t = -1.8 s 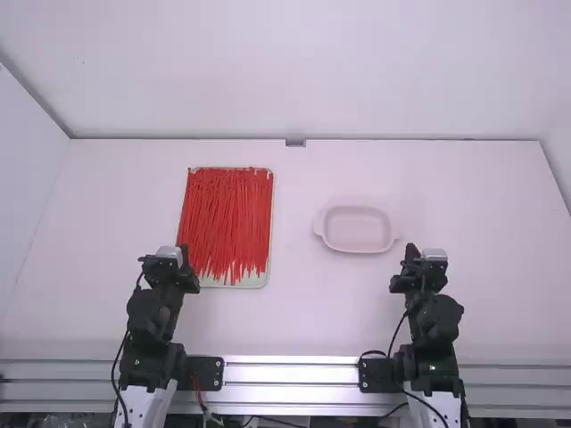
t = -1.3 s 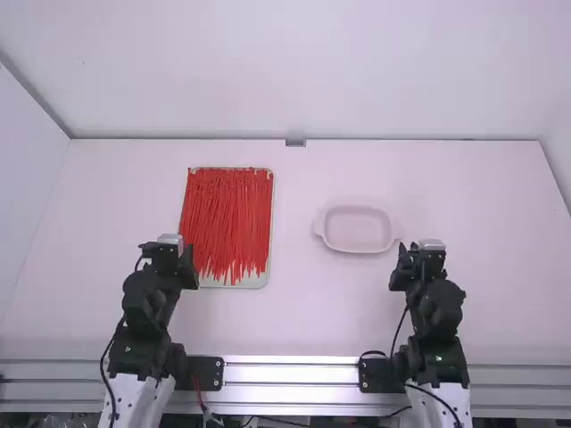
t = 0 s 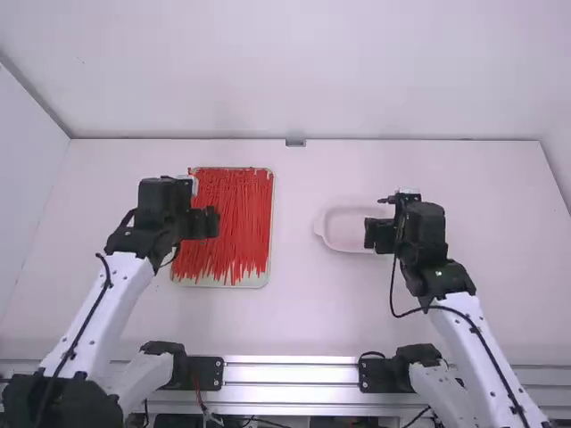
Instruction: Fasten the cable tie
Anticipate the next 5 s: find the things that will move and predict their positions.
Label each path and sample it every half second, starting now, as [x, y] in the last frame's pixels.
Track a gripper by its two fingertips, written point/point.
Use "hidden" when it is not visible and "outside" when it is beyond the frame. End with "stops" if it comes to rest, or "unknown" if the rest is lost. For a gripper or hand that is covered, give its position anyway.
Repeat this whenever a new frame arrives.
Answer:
robot's left gripper: [186, 217]/[220, 216] [189, 213]/[225, 212] [187, 198]/[224, 197] [198, 179]/[233, 177] [219, 187]/[250, 186] [226, 188]/[246, 187] [229, 192]/[243, 191] stops
robot's right gripper: [366, 220]/[402, 218] [350, 222]/[389, 217] [350, 222]/[389, 217] [341, 225]/[379, 217] stops

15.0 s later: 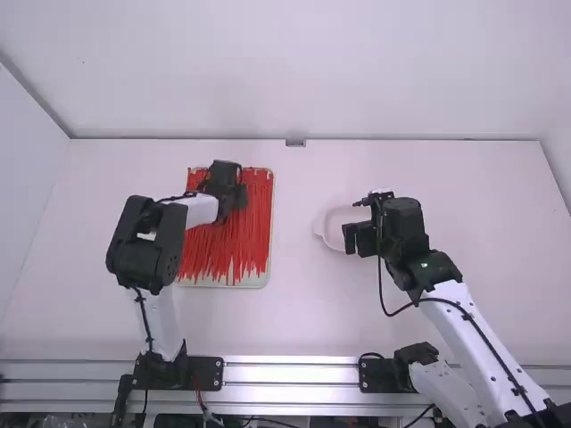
red cable tie: [230, 227] [230, 227] [229, 227] [228, 227] [220, 222] [209, 217] [227, 213] [246, 210] [264, 207] [271, 211] [276, 214]
robot's left gripper: [233, 195]/[238, 194] [234, 195]/[237, 194] [235, 195]/[236, 195] [233, 194]/[234, 194] [224, 165]/[225, 165] [206, 158]/[207, 158] [211, 172]/[212, 172] [234, 167]/[234, 167] [265, 159]/[266, 160] [272, 158]/[273, 158] [275, 156]/[275, 157]
robot's right gripper: [342, 226]/[380, 218] [342, 227]/[380, 218] [342, 227]/[380, 218] [343, 226]/[380, 218] [342, 226]/[380, 218] [341, 226]/[378, 218] [329, 221]/[364, 210] [307, 210]/[337, 194] [267, 212]/[295, 190] [265, 203]/[289, 188] [269, 199]/[283, 190]

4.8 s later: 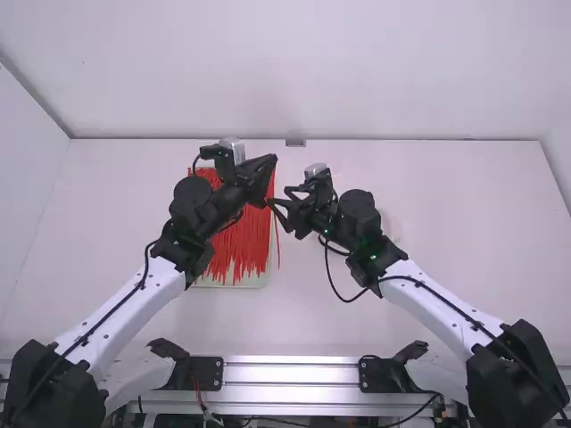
red cable tie: [275, 213] [278, 214] [282, 216] [293, 212] [305, 208] [317, 204] [309, 203] [297, 204] [297, 202] [295, 192] [294, 182]
robot's left gripper: [274, 157]/[275, 157] [278, 158]/[279, 158] [277, 158]/[282, 160] [258, 151]/[288, 159] [240, 143]/[265, 158] [264, 138]/[277, 172] [285, 147]/[285, 186] [295, 147]/[292, 180] [300, 162]/[299, 171] [300, 164]/[300, 164] [289, 139]/[289, 139]
robot's right gripper: [268, 200]/[284, 190] [274, 196]/[279, 193] [276, 195]/[276, 195] [298, 188]/[298, 188] [321, 187]/[321, 187] [318, 193]/[318, 193] [302, 195]/[302, 195] [291, 197]/[291, 197] [291, 196]/[291, 196] [289, 210]/[294, 183] [288, 220]/[293, 188]

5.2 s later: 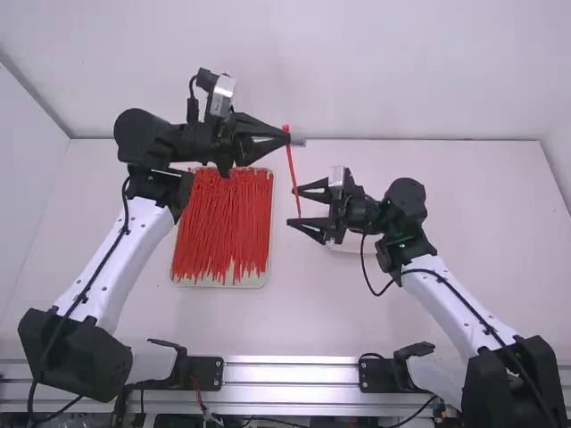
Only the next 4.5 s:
red cable tie: [294, 177] [293, 178] [299, 175] [333, 154] [375, 139] [391, 144] [379, 138] [347, 128] [316, 139] [303, 144]
robot's left gripper: [289, 137]/[289, 137] [289, 135]/[289, 135] [290, 125]/[287, 145] [282, 121]/[284, 149] [276, 115]/[286, 139] [269, 108]/[285, 130] [269, 108]/[284, 130] [272, 106]/[285, 128] [272, 105]/[287, 124] [285, 102]/[295, 115]
robot's right gripper: [288, 220]/[293, 192] [290, 210]/[290, 210] [291, 209]/[291, 209] [326, 182]/[326, 182] [363, 164]/[363, 164] [385, 169]/[385, 169] [376, 158]/[376, 158] [354, 164]/[354, 164] [330, 169]/[330, 169] [319, 171]/[319, 171]

